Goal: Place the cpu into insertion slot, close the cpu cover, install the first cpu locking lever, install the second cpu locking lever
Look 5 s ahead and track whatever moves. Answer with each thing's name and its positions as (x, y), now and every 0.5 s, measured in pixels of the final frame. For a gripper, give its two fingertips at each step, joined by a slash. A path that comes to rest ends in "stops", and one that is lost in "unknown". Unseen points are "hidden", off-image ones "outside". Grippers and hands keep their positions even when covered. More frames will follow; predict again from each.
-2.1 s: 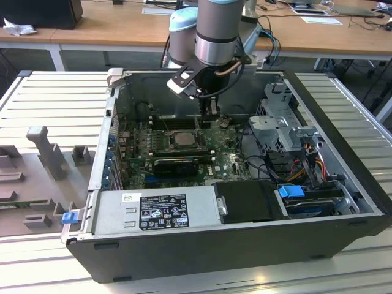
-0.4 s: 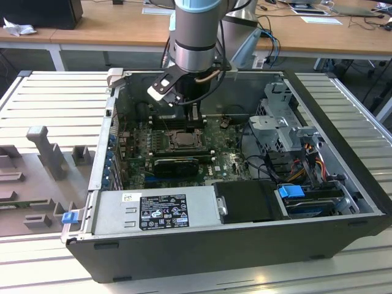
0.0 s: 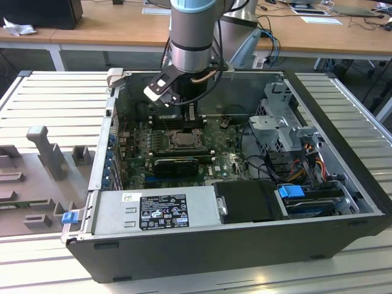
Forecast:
gripper: (187, 139)/(187, 139) (184, 139)/(184, 139) (182, 139)/(182, 139) (182, 138)/(182, 137) (183, 124)/(183, 124) stops

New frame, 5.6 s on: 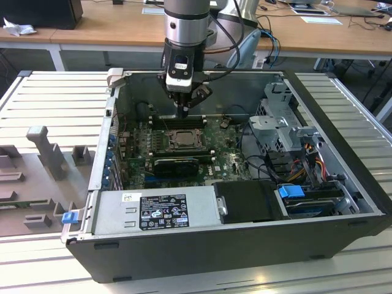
gripper: (183, 124)/(182, 124) (183, 125)/(182, 124) (183, 125)/(183, 125) (183, 125)/(183, 125) (183, 125)/(183, 125) (183, 126)/(182, 126) (171, 128)/(171, 128) (158, 129)/(158, 129) (155, 130)/(154, 130) (154, 129)/(154, 129) (154, 125)/(154, 125)

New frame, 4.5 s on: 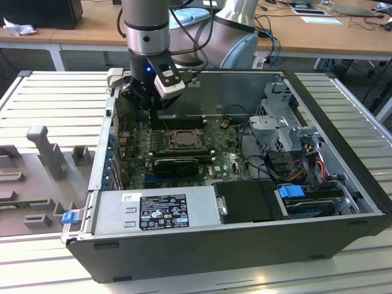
first CPU locking lever: (164, 123) (164, 123) (165, 122) (168, 121) (178, 124) (181, 125) stops
gripper: (154, 129)/(154, 129) (154, 125)/(154, 125) (154, 123)/(154, 123) (162, 122)/(162, 122) (175, 123)/(174, 123) (180, 121)/(180, 121) (181, 126)/(181, 126) (182, 127)/(182, 127) (183, 128)/(183, 128) stops

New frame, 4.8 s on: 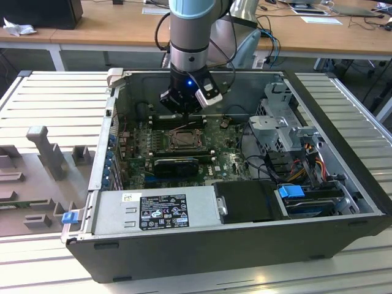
gripper: (185, 128)/(185, 128) (185, 129)/(185, 129) (187, 130)/(187, 130) (189, 130)/(189, 130) (190, 131)/(189, 131) (190, 133)/(190, 133) (190, 134)/(190, 134) (190, 135)/(190, 135) (191, 135)/(190, 135) (191, 131)/(191, 131) (191, 130)/(191, 131)

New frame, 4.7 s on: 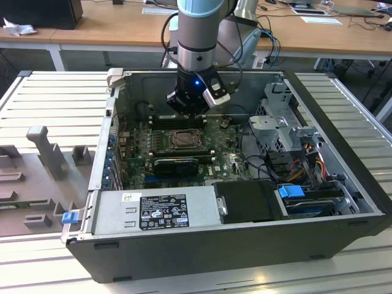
gripper: (191, 130)/(191, 130) (191, 131)/(191, 131) (191, 131)/(191, 131) (191, 133)/(191, 133) (192, 128)/(192, 128) (193, 125)/(192, 125) (194, 137)/(194, 137) (194, 146)/(194, 146) (188, 150)/(188, 150) (181, 152)/(181, 152) (180, 156)/(179, 156)

